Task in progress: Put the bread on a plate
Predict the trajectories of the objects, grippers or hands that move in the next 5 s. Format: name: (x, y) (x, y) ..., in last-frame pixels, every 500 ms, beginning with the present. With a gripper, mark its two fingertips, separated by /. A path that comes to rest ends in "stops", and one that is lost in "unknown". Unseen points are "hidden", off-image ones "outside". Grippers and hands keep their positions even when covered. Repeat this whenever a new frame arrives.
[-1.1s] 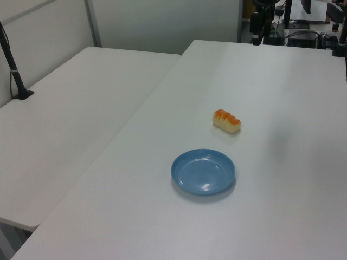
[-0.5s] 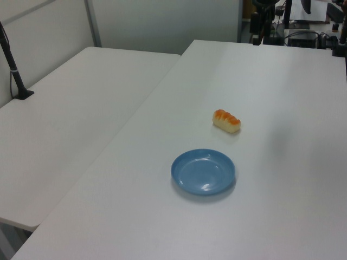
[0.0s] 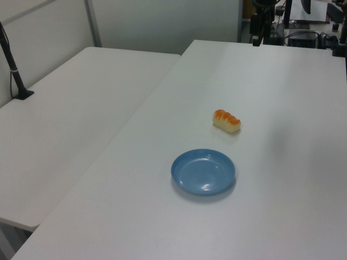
bread roll with orange top: (227, 121) (227, 121) (227, 121) (227, 121) (227, 121) (227, 121) (226, 121) (224, 120) (217, 121) (208, 127) (209, 148)
gripper: (266, 38)/(257, 47) (265, 42)/(256, 50) (261, 53)/(251, 62) (251, 68)/(237, 76) (244, 80)/(229, 88) (240, 108)/(225, 119) (234, 121)/(219, 132) (229, 124)/(221, 129) (220, 122)/(214, 125) (211, 130)/(204, 133) (214, 152)/(202, 157)

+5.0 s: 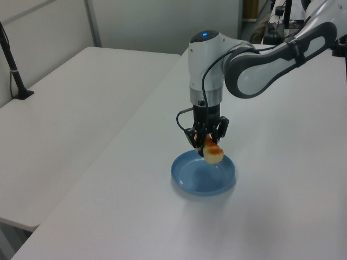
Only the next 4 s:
bread roll with orange top: (209, 148) (201, 170) stops
gripper: (214, 152)/(202, 157) (220, 151)/(195, 160) (220, 142)/(198, 154) (233, 95)/(219, 108) (245, 62)/(234, 72) (250, 48)/(239, 57) (255, 48)/(246, 57) (263, 46)/(255, 55) (267, 43)/(258, 51)

